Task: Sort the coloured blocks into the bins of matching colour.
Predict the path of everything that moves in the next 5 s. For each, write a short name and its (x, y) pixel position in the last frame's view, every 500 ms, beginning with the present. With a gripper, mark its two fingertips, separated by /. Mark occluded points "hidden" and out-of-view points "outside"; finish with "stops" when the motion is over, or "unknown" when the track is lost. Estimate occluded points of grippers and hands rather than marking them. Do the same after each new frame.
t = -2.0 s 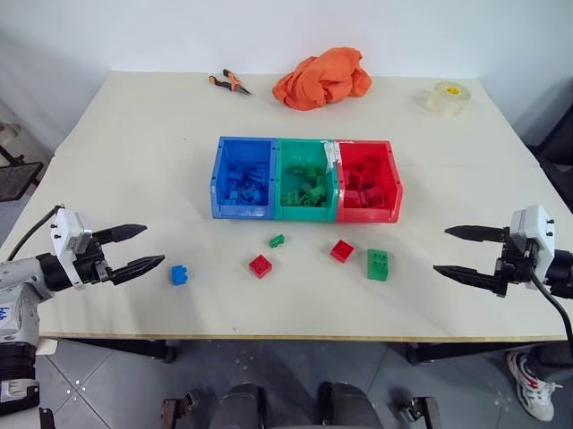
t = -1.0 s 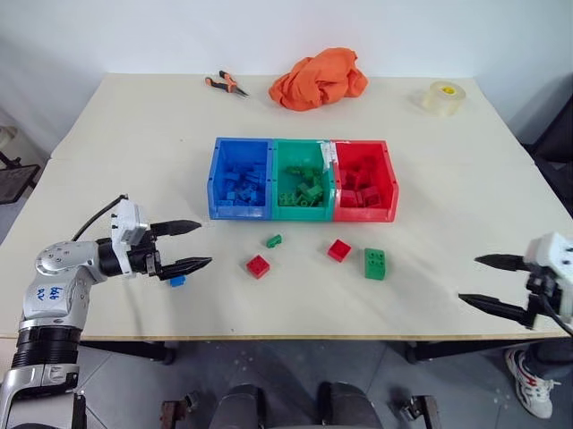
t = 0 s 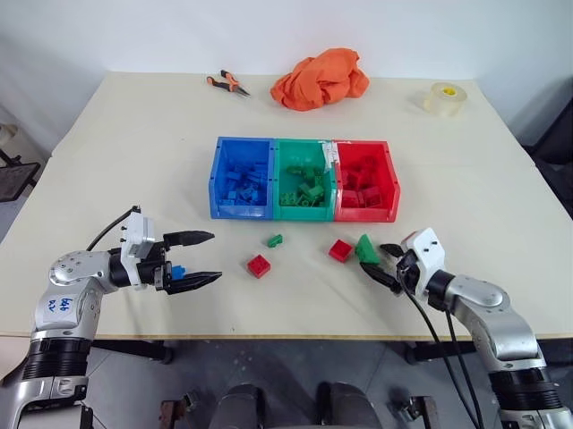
large green block: (366, 250) (368, 229) (314, 187) (296, 179) (293, 183) stops
smooth red block: (341, 250) (341, 250) (341, 250) (341, 250) (341, 250) (341, 250) (346, 237) (363, 180) (368, 183) stops
left gripper: (215, 235)/(222, 273) (213, 233)/(222, 270) (212, 229)/(223, 265) (211, 226)/(222, 262) (210, 223)/(222, 260) (211, 227)/(223, 264) (205, 227)/(218, 264) (211, 222)/(225, 258) (202, 227)/(217, 263) (192, 233)/(208, 271) (229, 240)/(257, 273)
right gripper: (380, 246)/(360, 263) (375, 232)/(361, 243) (334, 173)/(314, 192) (355, 191)/(334, 221) (407, 256)/(392, 290) (350, 232)/(334, 260) (347, 229)/(335, 243) (364, 165)/(344, 184) (379, 217)/(364, 253) (410, 241)/(406, 282) (395, 235)/(397, 278)

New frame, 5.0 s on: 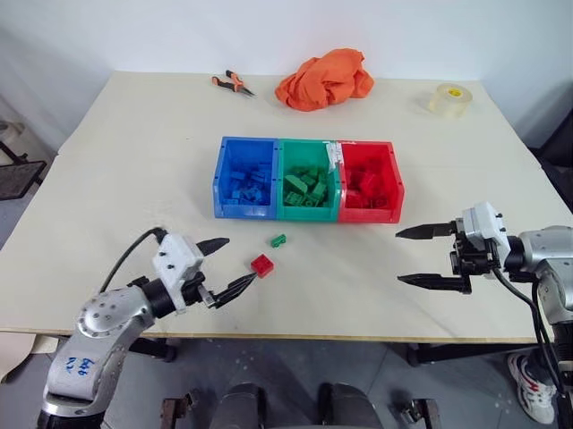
studded red block: (260, 265) (266, 265) (267, 265) (315, 206) (371, 175) (384, 206) (378, 204) stops
left gripper: (229, 240)/(257, 273) (254, 251)/(280, 276) (261, 256)/(277, 270) (309, 199)/(326, 214) (371, 164)/(386, 181) (353, 151)/(381, 180) (270, 218)/(291, 255) (172, 260)/(195, 292) (227, 231)/(251, 261) (271, 227)/(294, 252) (286, 227)/(301, 245)
right gripper: (395, 235)/(397, 278) (391, 234)/(394, 276) (392, 236)/(392, 278) (406, 233)/(401, 273) (415, 223)/(397, 264) (412, 211)/(393, 250) (402, 214)/(388, 254) (406, 229)/(404, 270) (412, 234)/(410, 276) (415, 240)/(409, 282) (415, 241)/(408, 283)

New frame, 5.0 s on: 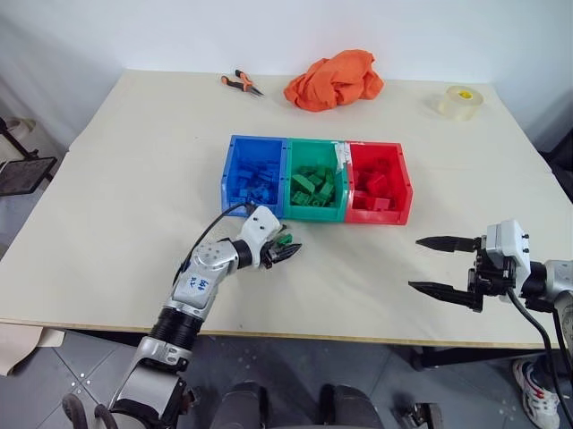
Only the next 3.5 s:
small green block: (284, 240) (317, 208) (315, 198) (314, 187) (312, 179) stops
blue block: (186, 271) (186, 271) (186, 271) (186, 271) (186, 271) (185, 269) (185, 268) (196, 247)
left gripper: (286, 227)/(301, 245) (321, 203)/(327, 213) (269, 222)/(279, 240) (217, 241)/(231, 268) (157, 256)/(176, 288) (169, 258)/(184, 282) (181, 259)/(192, 277) (197, 239)/(207, 253)
right gripper: (415, 241)/(408, 283) (421, 238)/(411, 279) (415, 234)/(407, 275) (410, 231)/(403, 271) (405, 226)/(399, 265) (407, 229)/(401, 268) (408, 231)/(403, 271) (411, 231)/(405, 270)

